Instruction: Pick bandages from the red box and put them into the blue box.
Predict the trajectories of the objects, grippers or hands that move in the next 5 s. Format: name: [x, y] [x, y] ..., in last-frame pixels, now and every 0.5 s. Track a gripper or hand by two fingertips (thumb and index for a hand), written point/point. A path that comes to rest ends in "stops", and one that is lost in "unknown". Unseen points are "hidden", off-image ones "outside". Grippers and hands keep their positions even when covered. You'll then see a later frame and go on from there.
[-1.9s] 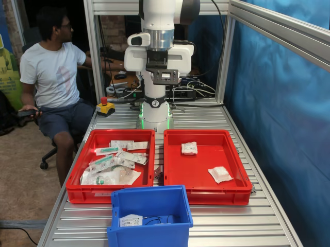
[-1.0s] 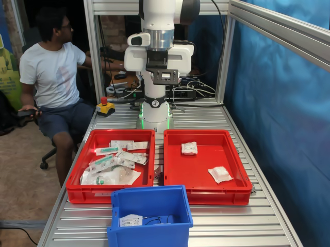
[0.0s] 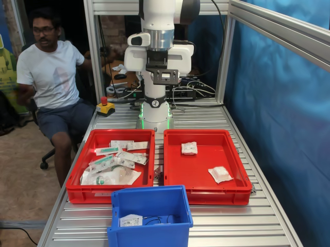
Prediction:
robot gripper: [143, 95]/[170, 95] [143, 95]/[170, 95] [143, 95]/[170, 95] [143, 95]/[170, 95] [143, 95]/[170, 95] [147, 96]/[174, 96] [162, 98]/[187, 98] [174, 107]/[197, 106] [185, 120]/[206, 118] [190, 138]/[211, 135] [198, 150]/[218, 147]
hand on the left: [25, 99]/[23, 103] [41, 100]/[46, 105] [55, 100]/[64, 105] [71, 97]/[78, 101] [84, 90]/[89, 94] [85, 90]/[90, 94] [85, 89]/[91, 93] [83, 90]/[89, 94] [76, 93]/[83, 98] [60, 100]/[69, 105] [51, 106]/[60, 111]
hand on the right: [109, 57]/[113, 51] [76, 46]/[76, 40] [59, 39]/[59, 32] [69, 31]/[67, 24] [74, 33]/[71, 27] [74, 33]/[71, 26] [75, 34]/[71, 27] [75, 33]/[71, 26] [72, 32]/[69, 25] [62, 35]/[60, 27] [57, 50]/[53, 43]

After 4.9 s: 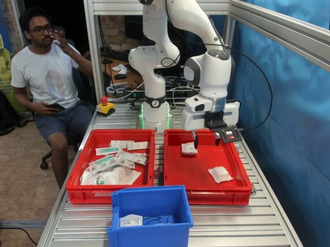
white wrapped bandage: [220, 174] [220, 174] [220, 174] [220, 174] [220, 174] [220, 174] [220, 175] [219, 175] [218, 176] [216, 177] [204, 165]
robot gripper: [196, 149]/[217, 146] [204, 155]/[223, 150] [212, 161]/[229, 156] [214, 168]/[231, 162] [214, 172]/[232, 166] [212, 176]/[230, 169] [209, 179]/[227, 172] [209, 179]/[227, 172] [211, 178]/[223, 173] [213, 177]/[219, 174] [202, 164]/[207, 162]
hand on the left: [49, 104]/[58, 110] [57, 110]/[65, 116] [58, 112]/[65, 119] [54, 112]/[62, 118] stops
hand on the right: [54, 42]/[49, 34] [68, 79]/[65, 79] [76, 103]/[75, 109] [75, 103]/[77, 111] [75, 102]/[77, 108] [67, 97]/[68, 103] [62, 98]/[59, 103] [75, 105]/[74, 112] stops

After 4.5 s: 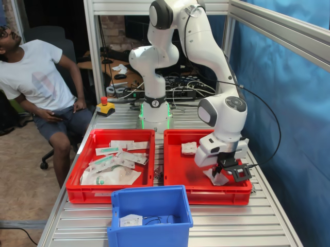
white wrapped bandage: [216, 177] [204, 165] [192, 154] [180, 146] [163, 149] [153, 161] [152, 194] [155, 219] [156, 224] stops
robot gripper: [213, 177]/[219, 174] [202, 164]/[207, 162] [190, 152]/[196, 151] [177, 142]/[183, 142] [160, 144]/[166, 144] [150, 154]/[156, 155] [147, 164]/[157, 165] [143, 165]/[161, 168] [137, 164]/[165, 168] [132, 155]/[163, 160] [127, 135]/[157, 139]
hand on the left: [54, 114]/[62, 120] [54, 114]/[62, 120] [53, 114]/[61, 120] [53, 114]/[61, 120] [52, 114]/[60, 120] [51, 114]/[59, 120] [51, 114]/[60, 120] [56, 117]/[62, 121] [64, 120]/[67, 124] [73, 123]/[75, 128] [78, 125]/[82, 130]
hand on the right: [75, 105]/[74, 112] [75, 105]/[74, 112] [75, 105]/[74, 112] [75, 105]/[74, 112] [74, 105]/[74, 112] [70, 98]/[70, 106] [64, 92]/[64, 102] [84, 81]/[87, 84] [113, 73]/[119, 70] [125, 70]/[132, 68] [121, 68]/[128, 65]

